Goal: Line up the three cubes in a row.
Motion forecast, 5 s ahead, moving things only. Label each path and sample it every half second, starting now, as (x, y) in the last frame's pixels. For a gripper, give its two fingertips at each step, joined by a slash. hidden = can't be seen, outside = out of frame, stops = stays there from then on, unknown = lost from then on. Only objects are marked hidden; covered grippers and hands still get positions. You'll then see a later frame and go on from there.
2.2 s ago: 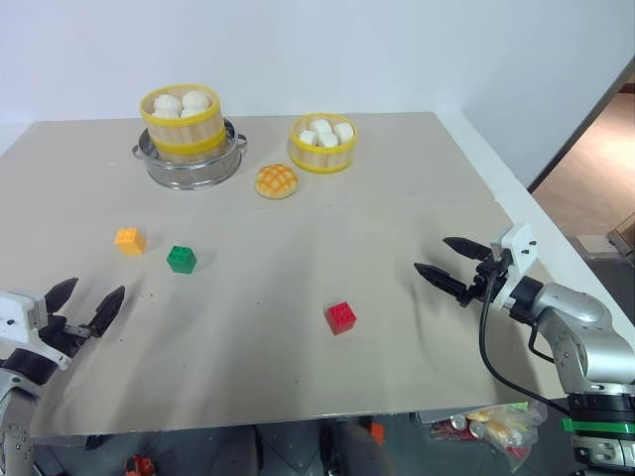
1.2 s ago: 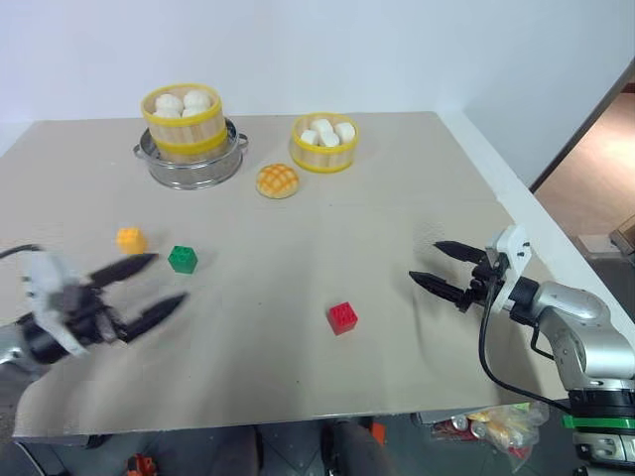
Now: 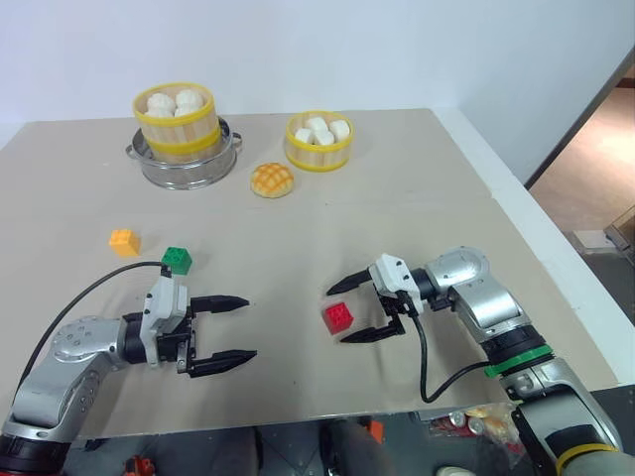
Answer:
red cube: (336, 318) (330, 308) (328, 297) (328, 291) stops
green cube: (177, 261) (177, 261) (177, 261) (176, 261) (175, 261) (175, 261) (176, 260) (203, 265) (259, 280) (284, 291) (280, 295)
left gripper: (250, 302)/(257, 352) (248, 300)/(258, 348) (246, 297)/(257, 345) (232, 280)/(248, 323) (187, 247)/(218, 271) (150, 237)/(191, 245) (158, 252)/(193, 255) (194, 264)/(218, 270) (254, 274)/(270, 293) (280, 285)/(292, 305) (277, 289)/(288, 309)
right gripper: (325, 294)/(339, 341) (322, 295)/(327, 318) (322, 283)/(324, 305) (323, 270)/(325, 298) (320, 244)/(322, 286) (318, 220)/(315, 265) (320, 217)/(315, 264) (322, 218)/(316, 264) (327, 220)/(321, 264) (331, 222)/(325, 267) (332, 222)/(326, 267)

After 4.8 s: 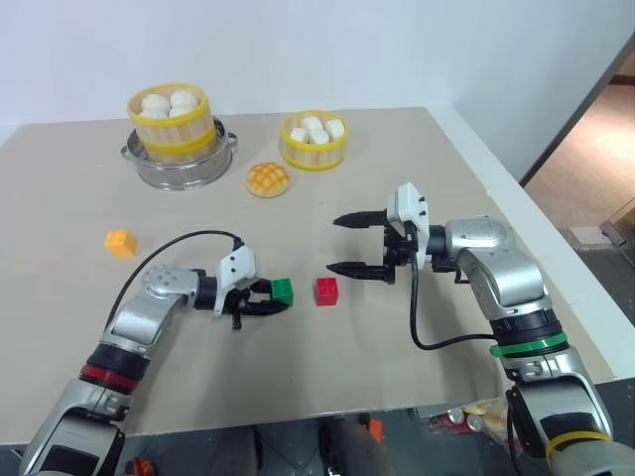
yellow cube: (119, 244) (119, 244) (119, 244) (118, 245) (117, 246) (118, 246) (119, 246) (167, 239) (217, 301) (222, 302) (225, 311)
left gripper: (278, 287)/(290, 306) (275, 292)/(286, 312) (275, 283)/(283, 319) (202, 246)/(225, 272) (97, 212)/(141, 218) (83, 226)/(124, 224) (99, 238)/(130, 235) (157, 232)/(185, 239) (220, 290)/(232, 312) (224, 290)/(236, 314) (230, 298)/(238, 325)
right gripper: (332, 222)/(326, 267) (332, 223)/(326, 267) (328, 230)/(325, 278) (328, 232)/(327, 281) (329, 231)/(328, 281) (323, 228)/(324, 279) (322, 227)/(323, 277) (323, 227)/(324, 278) (325, 227)/(325, 277) (331, 230)/(330, 280) (331, 230)/(331, 280)

